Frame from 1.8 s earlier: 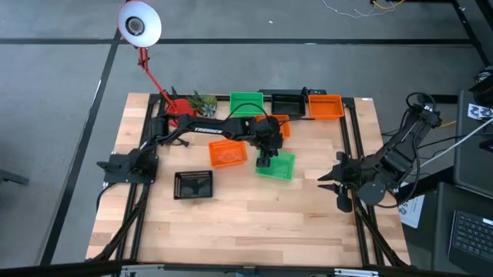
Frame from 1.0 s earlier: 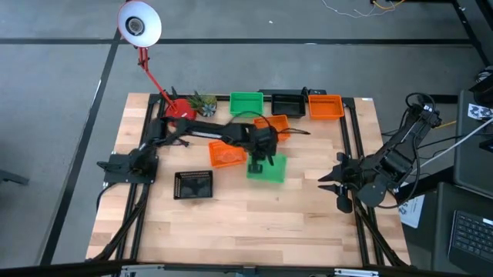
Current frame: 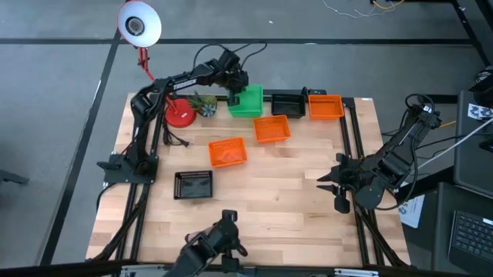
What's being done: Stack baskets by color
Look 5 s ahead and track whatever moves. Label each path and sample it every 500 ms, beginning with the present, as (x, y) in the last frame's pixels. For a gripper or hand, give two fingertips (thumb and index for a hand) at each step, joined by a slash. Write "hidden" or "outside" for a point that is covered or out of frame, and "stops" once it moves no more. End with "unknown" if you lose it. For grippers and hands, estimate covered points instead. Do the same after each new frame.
hand on the left: (211, 239)/(215, 228) (214, 238)/(219, 225) (216, 240)/(221, 226) (219, 239)/(223, 225) (222, 238)/(226, 223) (221, 240)/(226, 225) outside (219, 273)/(223, 263) outside outside outside
robot's left gripper: (246, 89)/(246, 89) (247, 89)/(247, 90) (248, 88)/(248, 92) (251, 76)/(251, 80) (253, 82)/(253, 85) (245, 84)/(246, 87) (240, 114)/(240, 117) (250, 118)/(250, 121) (254, 120)/(254, 122) (222, 125)/(222, 128) (196, 128)/(197, 132)
robot's right gripper: (317, 186)/(318, 181) (317, 187)/(318, 181) (318, 188)/(318, 183) (318, 188)/(318, 183) (318, 189)/(318, 184) (318, 189)/(318, 184) (315, 190)/(315, 184) (313, 195)/(314, 190) (313, 195)/(314, 190) (302, 171)/(304, 166) (281, 147)/(283, 143)

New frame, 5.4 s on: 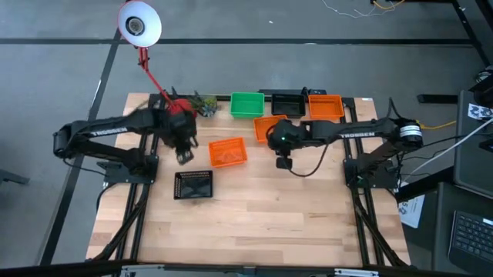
black basket: (193, 185) (193, 185) (245, 182) (294, 180) (302, 180) (302, 180) (302, 180) (302, 180) (302, 180) (302, 179) (298, 175)
robot's left gripper: (189, 146)/(191, 149) (188, 181)/(188, 182) (237, 179)/(237, 179) (238, 155)/(238, 155) (200, 148)/(200, 148) (199, 146)/(199, 146) (200, 146)/(200, 146) (201, 147)/(201, 147) (201, 147)/(201, 147) (201, 147)/(201, 147) (203, 151)/(203, 151)
robot's right gripper: (272, 149)/(272, 144) (302, 154)/(303, 149) (321, 158)/(323, 153) (324, 167)/(325, 162) (319, 175)/(321, 170) (313, 187)/(312, 182) (313, 193)/(311, 188) (316, 196)/(311, 186) (315, 192)/(309, 183) (311, 192)/(306, 184) (299, 190)/(299, 190)

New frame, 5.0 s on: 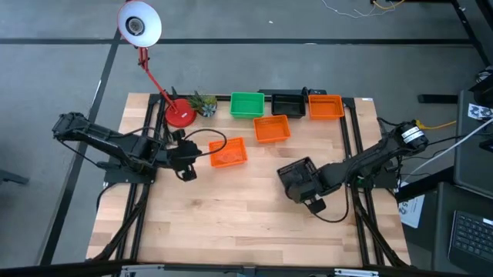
black basket: (298, 175) (292, 128) (290, 108) stops
robot's right gripper: (299, 190)/(299, 190) (287, 142)/(287, 142) (288, 113)/(288, 113) (287, 110)/(287, 110) (287, 111)/(288, 107) (287, 117)/(287, 112) (283, 149)/(283, 144) (283, 162)/(282, 157) (268, 149)/(268, 143) (270, 143)/(270, 138) (273, 144)/(273, 141)

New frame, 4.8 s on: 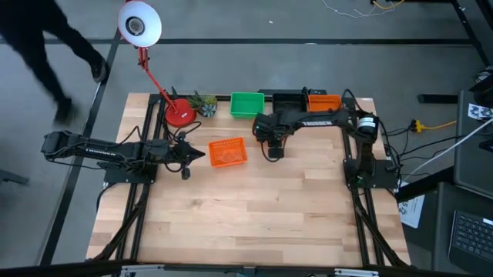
orange basket: (271, 128) (292, 140) (311, 122) (330, 98) (335, 93) (330, 98) (328, 101) (327, 105) stops
orange basket: (228, 152) (228, 152) (228, 152) (228, 152) (228, 152) (228, 152) (228, 152) (228, 152) (228, 152) (239, 152) (270, 152)
robot's left gripper: (206, 153)/(206, 153) (205, 153)/(205, 153) (205, 154)/(205, 154) (205, 154)/(205, 154) (205, 154)/(205, 154) (205, 154)/(205, 154) (205, 154)/(205, 154) (205, 154)/(205, 154) (196, 156)/(196, 156) (224, 148)/(224, 148) (230, 162)/(230, 162)
robot's right gripper: (272, 143)/(272, 137) (288, 155)/(288, 155) (326, 122)/(326, 122) (325, 111)/(325, 111) (328, 106)/(328, 106) (328, 111)/(328, 111) (328, 114)/(328, 111) (328, 115)/(328, 112) (308, 146)/(309, 144) (309, 146)/(309, 144) (312, 144)/(312, 142)

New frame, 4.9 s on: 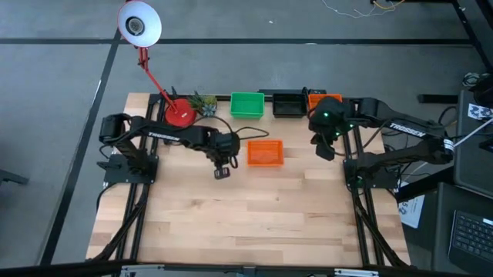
orange basket: (265, 152) (283, 151) (287, 150) (292, 150) (293, 149) (293, 149) (293, 149) (294, 148) (294, 146) (294, 144) (305, 128)
robot's left gripper: (229, 160)/(229, 160) (264, 152)/(264, 152) (212, 152)/(212, 152) (192, 160)/(192, 160) (194, 153)/(194, 153) stops
robot's right gripper: (311, 144)/(312, 142) (311, 143)/(312, 142) (315, 145)/(315, 143) (311, 143)/(312, 142) (310, 143)/(311, 141) (310, 143)/(310, 141) (303, 150)/(303, 148) (299, 162)/(298, 156) (297, 167)/(295, 158) (291, 161)/(291, 159) (314, 118)/(314, 118)

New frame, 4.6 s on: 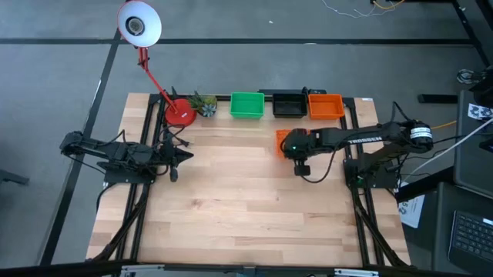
orange basket: (294, 143) (308, 124) (321, 105) (326, 99) (325, 102) (324, 106) stops
robot's left gripper: (194, 154)/(194, 154) (194, 154)/(194, 154) (194, 154)/(194, 154) (194, 154)/(194, 154) (194, 154)/(194, 154) (194, 154)/(194, 154) (194, 154)/(194, 154) (194, 154)/(194, 154) (192, 144)/(192, 144) stops
robot's right gripper: (291, 156)/(291, 155) (319, 114)/(319, 114) (327, 109)/(327, 109) (324, 111)/(324, 110) (325, 112)/(325, 106) (331, 121)/(332, 115) (318, 141)/(320, 136) (300, 147)/(301, 142) (296, 143)/(298, 138) (293, 130)/(296, 125) (286, 96)/(290, 92)

